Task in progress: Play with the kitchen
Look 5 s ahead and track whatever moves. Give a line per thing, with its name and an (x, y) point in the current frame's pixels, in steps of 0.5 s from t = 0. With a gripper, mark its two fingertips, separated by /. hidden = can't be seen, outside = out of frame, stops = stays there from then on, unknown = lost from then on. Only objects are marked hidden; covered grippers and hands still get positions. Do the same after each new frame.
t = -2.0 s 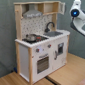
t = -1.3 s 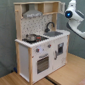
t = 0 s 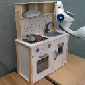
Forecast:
white toy microwave door: (57, 8) (55, 8) (53, 8) (51, 8) stops
gripper: (59, 5)/(60, 13) (55, 5)/(56, 13) (52, 5)/(54, 12) (49, 4)/(51, 11) (48, 3)/(51, 10) (49, 5)/(52, 11) (49, 9)/(53, 14) (47, 13)/(51, 18) (43, 19)/(49, 23) (43, 24)/(49, 27) (44, 28)/(50, 30)

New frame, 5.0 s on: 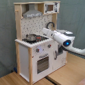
gripper: (44, 28)/(50, 30) (45, 32)/(50, 33) (46, 34)/(51, 35) (47, 36)/(51, 36) (48, 38)/(52, 37) (50, 42)/(54, 40) (51, 47)/(56, 45) (49, 47)/(53, 45) (46, 47)/(51, 45) (49, 46)/(49, 46) (49, 46)/(49, 46)

